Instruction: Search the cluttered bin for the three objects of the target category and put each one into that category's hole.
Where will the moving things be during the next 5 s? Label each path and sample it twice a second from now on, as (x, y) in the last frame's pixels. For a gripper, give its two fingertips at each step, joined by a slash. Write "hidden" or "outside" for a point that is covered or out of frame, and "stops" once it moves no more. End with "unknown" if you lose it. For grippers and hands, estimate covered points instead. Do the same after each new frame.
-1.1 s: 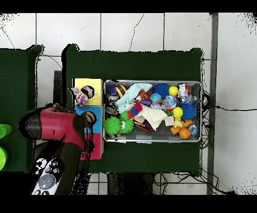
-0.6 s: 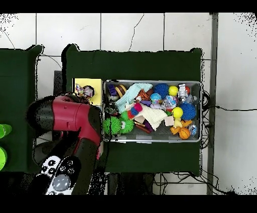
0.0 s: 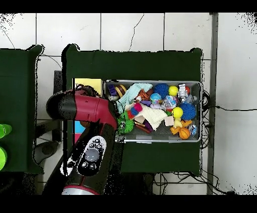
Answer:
gripper: (93, 91)/(93, 91) (89, 95)/(89, 95) (88, 100)/(88, 100) (87, 101)/(87, 101) (61, 104)/(61, 104) (52, 103)/(52, 103) (58, 110)/(58, 110) (63, 112)/(63, 112) (65, 112)/(65, 112) (70, 107)/(70, 107) (81, 103)/(81, 103)

